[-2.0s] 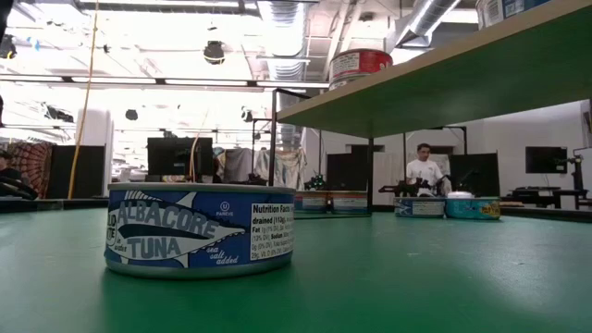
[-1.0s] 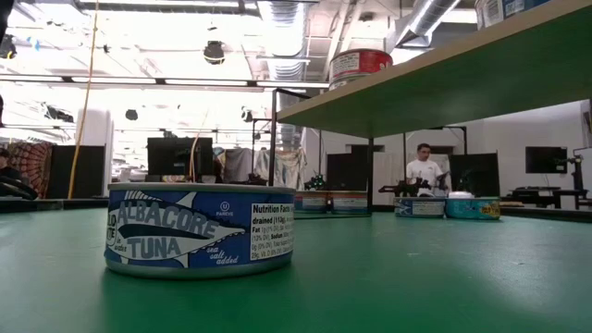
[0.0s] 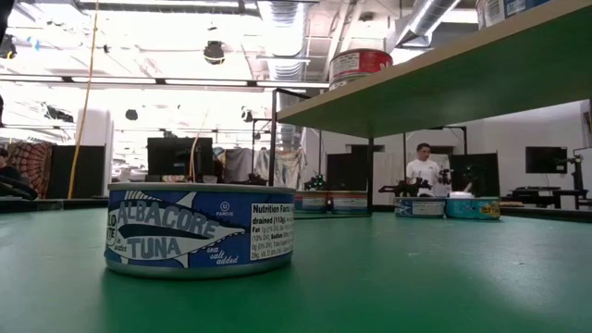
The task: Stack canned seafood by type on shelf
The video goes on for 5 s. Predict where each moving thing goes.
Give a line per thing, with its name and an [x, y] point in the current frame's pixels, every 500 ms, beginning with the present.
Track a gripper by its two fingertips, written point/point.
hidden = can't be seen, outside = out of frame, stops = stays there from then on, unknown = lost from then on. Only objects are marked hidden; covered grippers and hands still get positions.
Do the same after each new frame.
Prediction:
robot's left gripper: outside outside outside outside outside [232, 28]/outside [215, 108]/[231, 80] [181, 170]/[193, 154] [180, 202]/[188, 195] [170, 199]/[171, 199] [161, 194]/[161, 194]
robot's right gripper: outside outside outside/[576, 30] [576, 68]/[542, 91] [573, 81]/[539, 102] [537, 74]/[537, 93] [460, 102]/[481, 114] [438, 113]/[456, 121] [430, 100]/[447, 111] [423, 87]/[438, 102] [423, 86]/[437, 102]

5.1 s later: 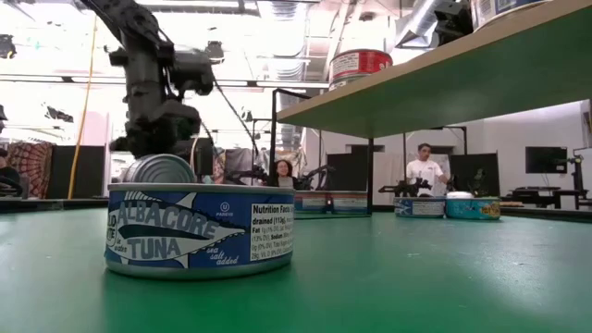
dark navy seafood can: [158, 186] [145, 185] [135, 185] [132, 184] [199, 113] [298, 11] [344, 19] [355, 30] [357, 30] [359, 32] [361, 39]
robot's left gripper: [158, 185]/[158, 185] [163, 131]/[176, 118] [146, 160]/[165, 152] [133, 179]/[143, 179] [202, 117]/[203, 115] outside outside/[353, 6] [359, 28]/[355, 38] [362, 23]/[358, 33] [363, 26]/[360, 27] outside
robot's right gripper: [423, 86]/[437, 102] [423, 86]/[437, 101] [422, 85]/[436, 101] [420, 84]/[434, 100] [421, 85]/[434, 100] [416, 82]/[430, 99] [415, 81]/[429, 98] [411, 77]/[425, 95] stops

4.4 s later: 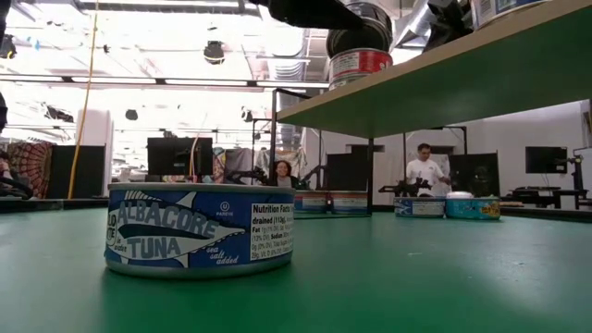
blue albacore tuna can: [200, 230] [200, 230] [200, 230] [200, 230] [200, 230] [194, 205] [209, 188] [243, 182] [242, 181] [203, 180] [238, 115]
dark navy seafood can: [359, 31] [360, 38] [362, 43] stops
robot's left gripper: [363, 25]/[361, 26] [360, 22]/[357, 24] [264, 8]/outside [192, 129]/[209, 80] [193, 197]/[204, 176] [182, 200]/[183, 199] [102, 209]/[102, 209] [181, 95]/[193, 62] [264, 128]/[293, 107] [219, 165]/[232, 152] [201, 144]/[195, 139]

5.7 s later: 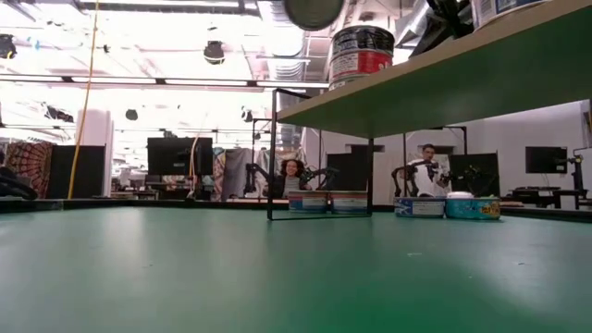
blue albacore tuna can: [314, 2] [355, 0] [360, 13] [363, 13] [363, 19] stops
robot's left gripper: outside outside [361, 11]/[359, 20] [364, 4]/[362, 13] outside/[356, 4] outside outside outside outside outside [78, 149]/[73, 150]

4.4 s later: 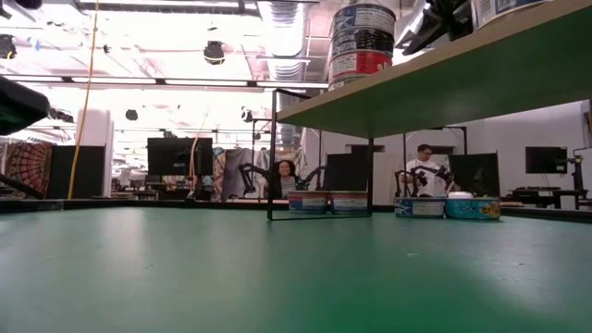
green seafood can: hidden [194, 204] [224, 207] [241, 208] [233, 208] [181, 193] [196, 202] stops
robot's left gripper: outside [69, 165]/[61, 169] [176, 112]/[178, 109] [219, 200]/[229, 195] [205, 204]/[207, 203] [164, 201]/[164, 201] [159, 172]/[159, 172] [170, 175]/[173, 175] [170, 195]/[171, 195] [128, 191]/[128, 191] [171, 173]/[176, 173]

